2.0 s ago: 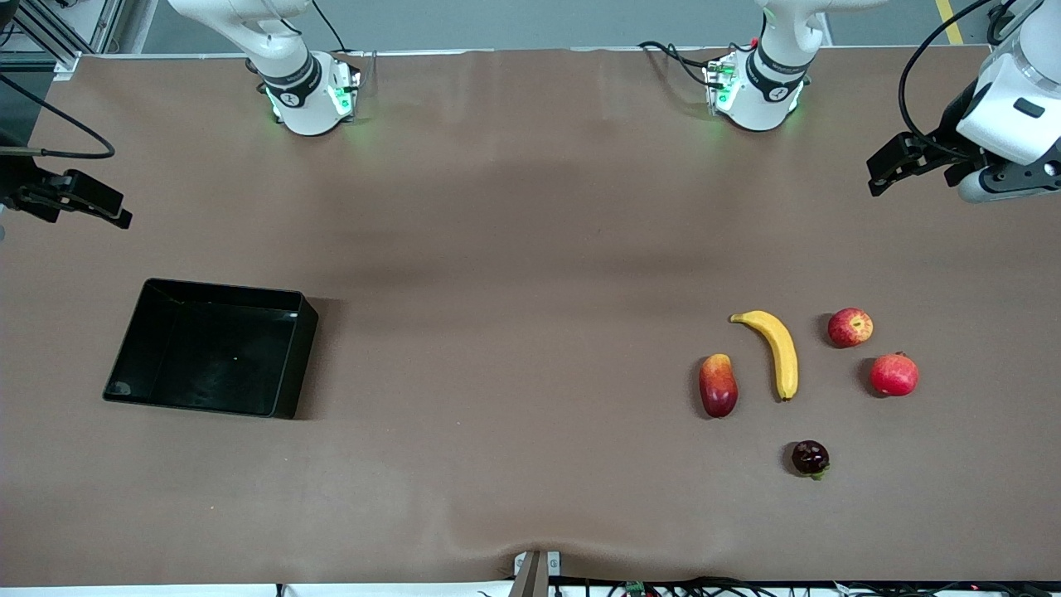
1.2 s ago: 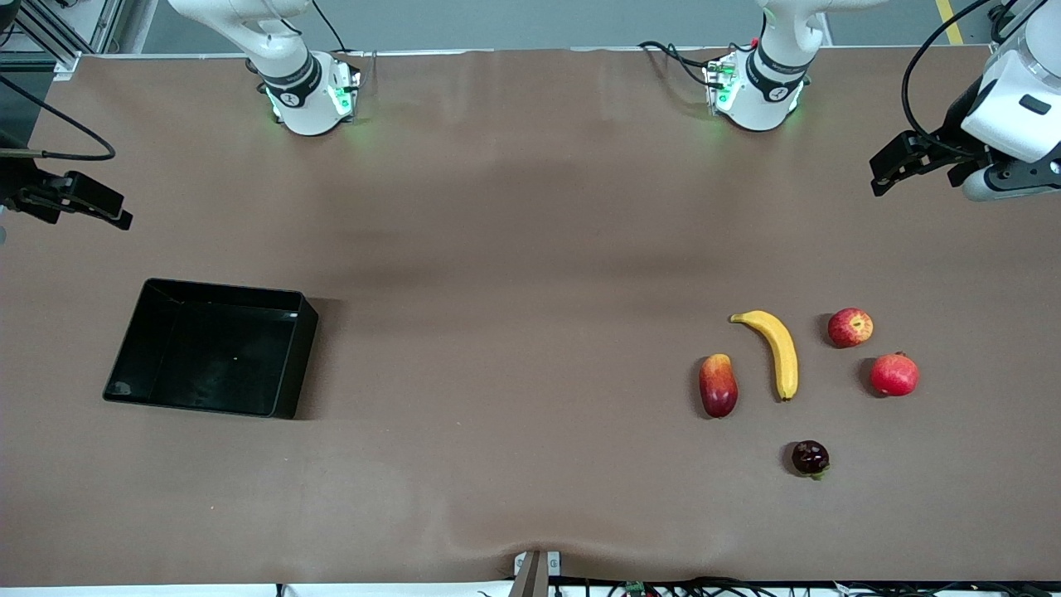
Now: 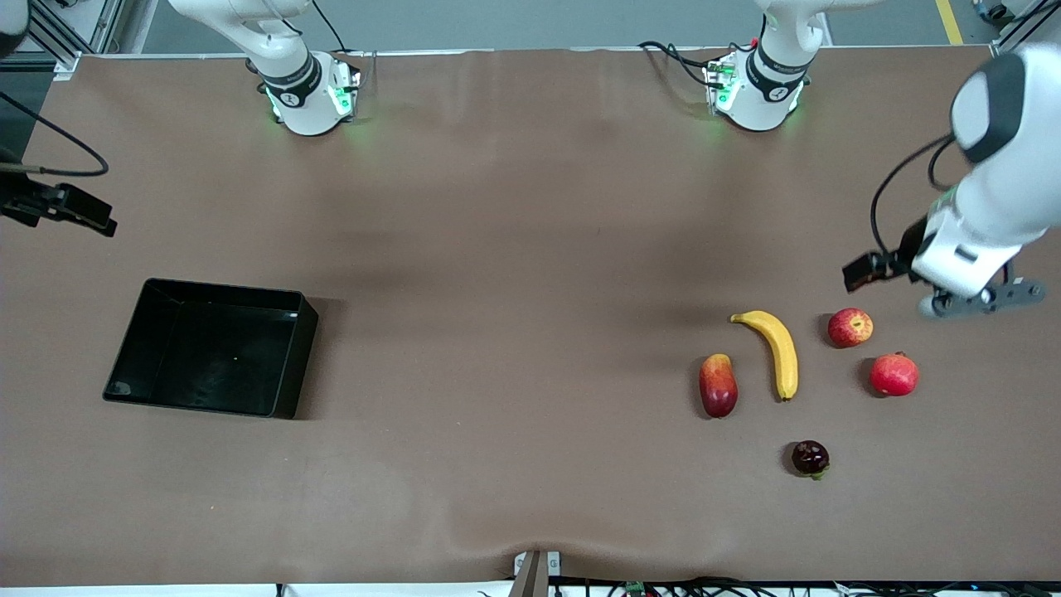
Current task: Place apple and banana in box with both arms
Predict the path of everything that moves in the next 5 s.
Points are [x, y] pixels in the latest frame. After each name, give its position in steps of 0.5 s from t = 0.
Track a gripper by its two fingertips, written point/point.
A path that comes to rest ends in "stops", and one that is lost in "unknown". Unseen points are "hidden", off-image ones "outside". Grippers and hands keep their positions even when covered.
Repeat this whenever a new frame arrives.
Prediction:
black box: [212, 348] [212, 348] [212, 348] [212, 348] [212, 348] [212, 348] [213, 348] [229, 359] [292, 365] [387, 347] [483, 329]
red-yellow apple: [850, 327] [850, 327] [850, 327] [850, 327] [849, 328] [860, 320] [876, 308] [873, 299] [844, 290] [813, 284] [783, 278]
robot's left gripper: [850, 285]/[908, 276] [846, 332]/[893, 320] [853, 341]/[895, 329] [833, 339]/[873, 328] [832, 339]/[863, 330] [840, 333]/[876, 326] [858, 316]/[901, 310] [856, 311]/[902, 305] [820, 303]/[865, 294] [794, 300]/[836, 287] [762, 293]/[803, 277]
robot's right gripper: [40, 220]/[110, 229] [16, 243]/[86, 257] [3, 297]/[66, 307] [27, 307]/[85, 312] [68, 331]/[120, 332] [100, 347]/[144, 352] [135, 337]/[162, 342] [151, 346]/[153, 346] [211, 372]/[213, 372] [284, 359]/[286, 358] [405, 334]/[407, 334]

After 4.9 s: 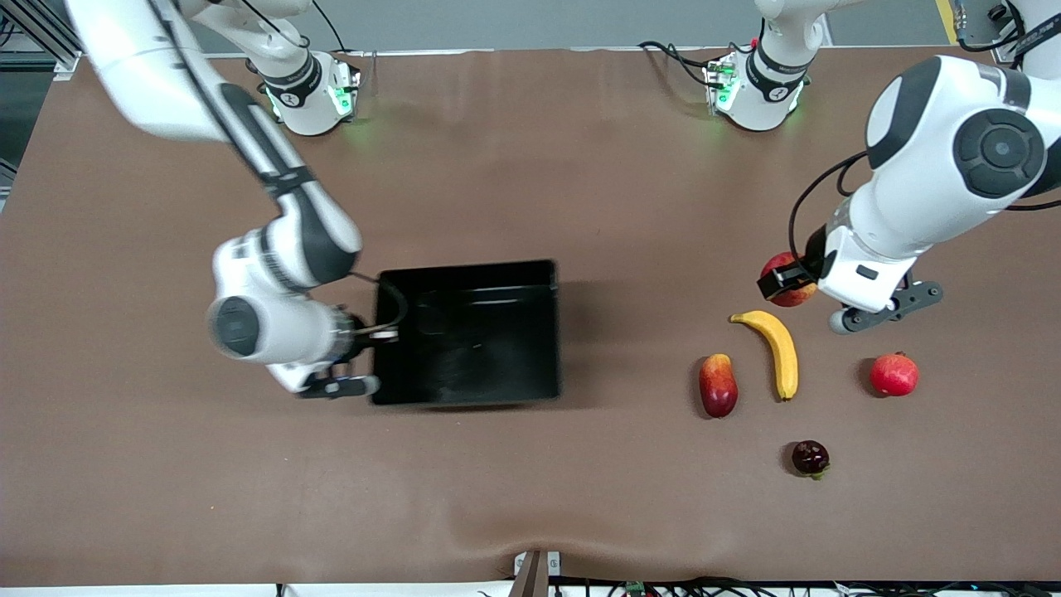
black box: [466, 333] [562, 307] [580, 302] stops
red-yellow apple: [787, 279] [765, 275] [722, 288] [654, 286] [627, 296] stops
robot's left gripper: [767, 294]/[809, 279] [745, 291]/[784, 274] [705, 303]/[740, 284] [637, 301]/[667, 280] [614, 311]/[642, 292] [608, 313]/[636, 296] [609, 317]/[640, 297] [632, 334]/[671, 308] [714, 338]/[764, 313] [808, 339]/[862, 318] [799, 351]/[841, 332]
robot's right gripper: [383, 340]/[385, 340] [480, 303]/[482, 303] [492, 298]/[511, 299] [421, 318]/[467, 326] [280, 312]/[333, 315] [110, 280]/[167, 280] [57, 209]/[118, 213] [41, 195]/[103, 202] [31, 201]/[99, 209] [26, 206]/[93, 215] [34, 208]/[101, 216]

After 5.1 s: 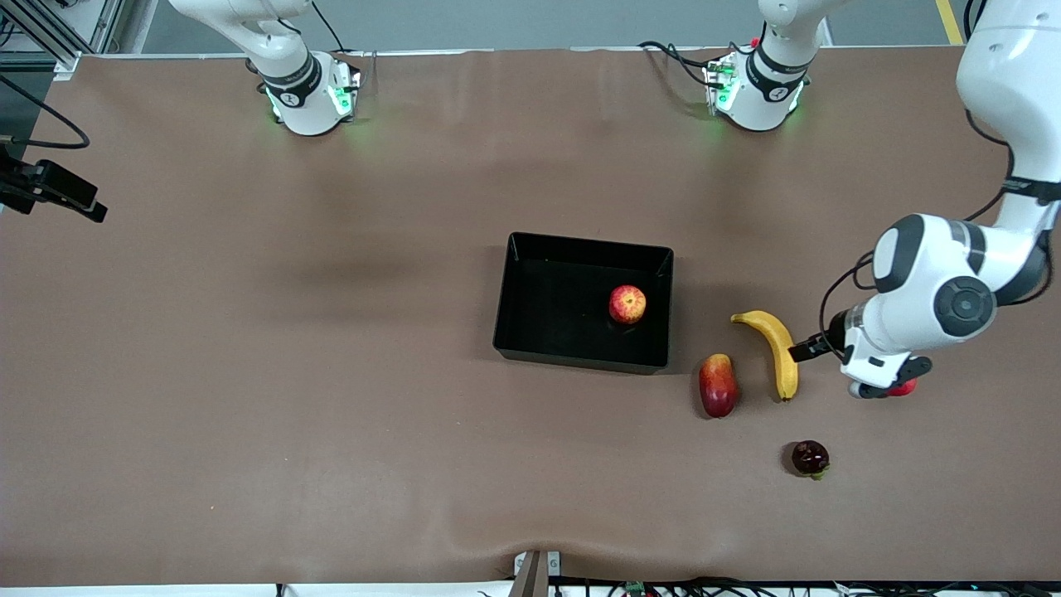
yellow banana: [774, 348] [774, 348] [776, 349] [742, 339] [676, 319] [611, 298] [569, 291] [560, 300] stops
robot's left gripper: [795, 352]/[836, 333] [778, 351]/[812, 334] [775, 347]/[790, 341] [779, 332]/[797, 327] [688, 300]/[708, 293] [579, 275]/[596, 268] [567, 285]/[584, 278] [558, 296]/[573, 289] [551, 310]/[580, 297] [612, 348]/[658, 326] [789, 342]/[846, 318]

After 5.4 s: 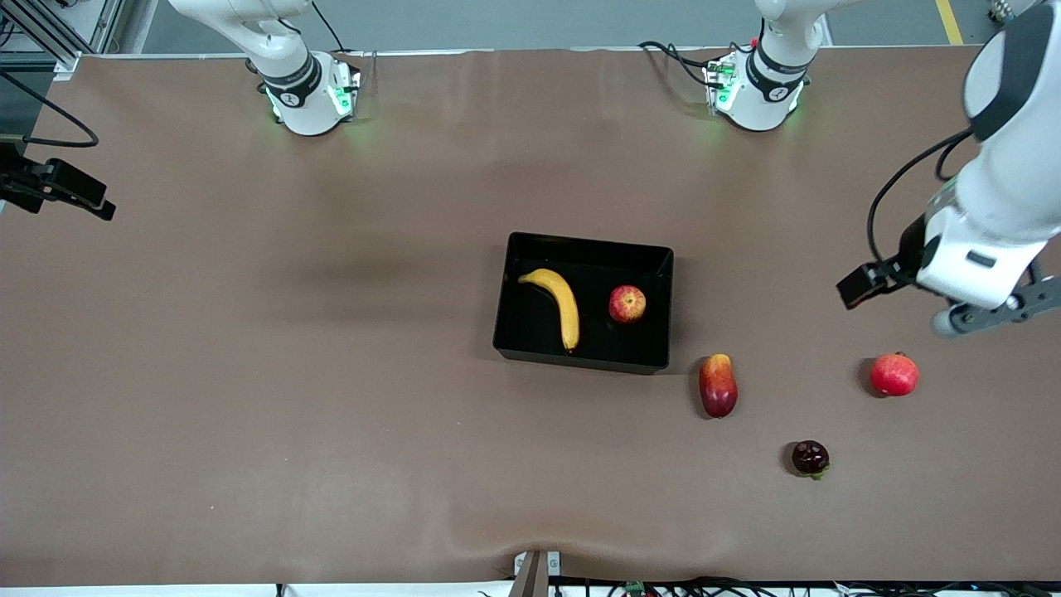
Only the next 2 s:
robot's left gripper: [849, 302]/[913, 283] [915, 243]/[984, 233] [899, 211]/[968, 203] [910, 189]/[979, 180] [919, 186]/[991, 177]

